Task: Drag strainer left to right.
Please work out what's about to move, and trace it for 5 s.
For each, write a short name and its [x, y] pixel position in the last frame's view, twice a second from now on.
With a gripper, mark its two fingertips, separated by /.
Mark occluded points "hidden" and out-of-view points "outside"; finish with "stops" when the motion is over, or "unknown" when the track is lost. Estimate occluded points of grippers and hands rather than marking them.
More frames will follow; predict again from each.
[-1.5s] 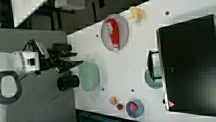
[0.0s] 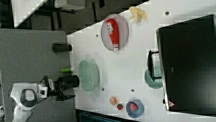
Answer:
green strainer: [89, 76] [89, 76] [90, 77] [91, 77] [92, 77] [98, 76] [105, 74] [114, 72] [122, 71] [128, 70] [129, 71]
black robot gripper: [72, 87]/[76, 96] [77, 78]/[79, 88] [90, 75]/[92, 88] [95, 73]/[97, 87] [95, 72]/[97, 85] [102, 69]/[103, 84] [110, 67]/[110, 82] [119, 65]/[120, 80] [128, 62]/[129, 79] [135, 62]/[136, 79] [128, 65]/[131, 79]

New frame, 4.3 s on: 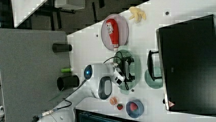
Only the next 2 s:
black robot gripper: [134, 61]/[135, 78] [137, 65]/[138, 80] [113, 66]/[119, 79] [88, 71]/[94, 87] [66, 77]/[73, 93]

